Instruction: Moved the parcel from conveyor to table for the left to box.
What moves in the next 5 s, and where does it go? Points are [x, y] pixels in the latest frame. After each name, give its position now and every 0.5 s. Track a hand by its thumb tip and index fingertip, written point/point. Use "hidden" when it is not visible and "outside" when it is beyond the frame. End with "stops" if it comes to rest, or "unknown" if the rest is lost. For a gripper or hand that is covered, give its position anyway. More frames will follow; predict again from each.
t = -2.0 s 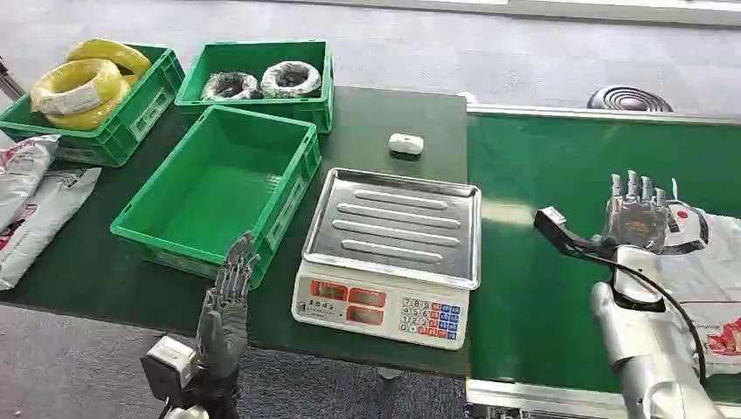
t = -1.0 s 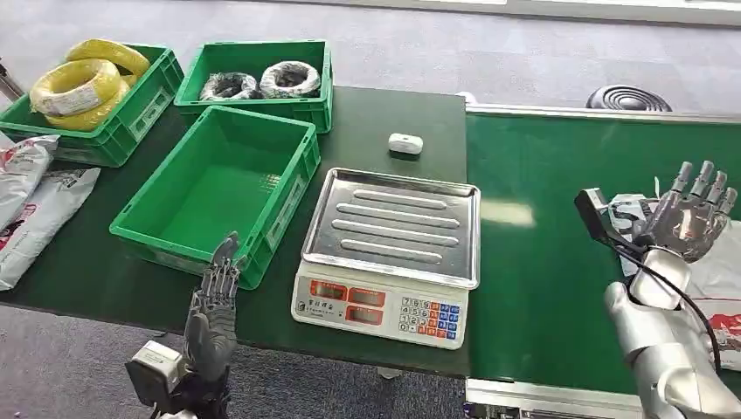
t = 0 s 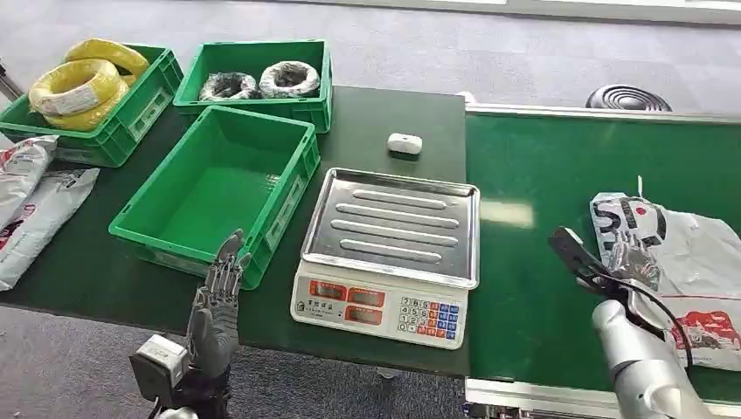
white plastic mailer parcel: [699, 282] [689, 282] [681, 282] [671, 282] [661, 281] [652, 281] [642, 281] [636, 282] [642, 287] [633, 286] [623, 286]
left robot hand: [204, 310]/[240, 231] [186, 309]/[222, 227] [178, 309]/[213, 226] [171, 307]/[206, 225] [168, 306]/[202, 224] [167, 306]/[201, 221] [170, 305]/[202, 220] [176, 303]/[206, 221] [175, 304]/[203, 222] [168, 304]/[196, 222] [162, 303]/[191, 220]
right robot hand: [609, 252]/[619, 231] [593, 249]/[602, 227] [608, 247]/[624, 227] [597, 253]/[612, 234] [573, 251]/[579, 229] [556, 229]/[552, 201] [553, 240]/[545, 218] [556, 250]/[554, 231] [567, 253]/[571, 235] [569, 248]/[574, 227] [572, 244]/[579, 222]

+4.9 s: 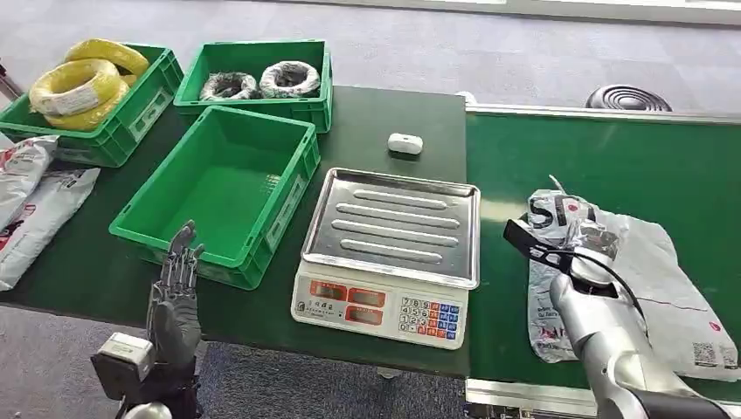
white plastic mailer parcel: [625, 286] [615, 285] [604, 284] [593, 284] [582, 284] [570, 284] [557, 287] [580, 226] [553, 198] [480, 219] [406, 239]
left robot hand: [162, 304]/[191, 221] [161, 300]/[189, 216] [159, 302]/[186, 219] [160, 296]/[186, 215] [159, 296]/[185, 215] [156, 296]/[181, 214] [146, 300]/[170, 215] [140, 308]/[163, 221] [148, 308]/[171, 220] [165, 300]/[190, 215] [182, 292]/[209, 210]
right robot hand: [571, 243]/[577, 221] [579, 249]/[591, 228] [580, 249]/[597, 226] [565, 265]/[580, 244] [559, 268]/[573, 248] [553, 269]/[567, 250] [548, 259]/[562, 241] [566, 194]/[585, 178] [538, 161]/[563, 134] [469, 175]/[497, 127] [400, 189]/[431, 120]

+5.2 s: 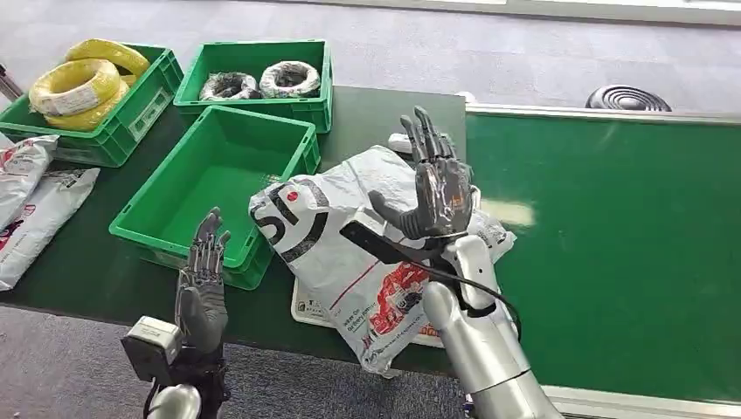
white plastic mailer parcel: [376, 248] [376, 248] [376, 248] [375, 245] [374, 242] [352, 223] [301, 180] [249, 137] [211, 125] [221, 150] [228, 162]
left robot hand: [189, 289]/[217, 208] [199, 258]/[194, 155] [209, 227]/[171, 101] [271, 240]/[245, 143] [346, 264]/[342, 209] [365, 258]/[367, 233] [301, 208]/[284, 192] [236, 159]/[201, 152] [212, 120]/[169, 116] [223, 139]/[185, 113] [212, 131]/[174, 108]
right robot hand: [373, 194]/[405, 117] [443, 216]/[499, 144] [514, 238]/[593, 171] [528, 244]/[610, 181] [527, 247]/[608, 186] [527, 251]/[607, 192] [528, 256]/[608, 197] [529, 262]/[609, 203] [512, 253]/[586, 194] [502, 252]/[574, 193] [500, 252]/[572, 193]

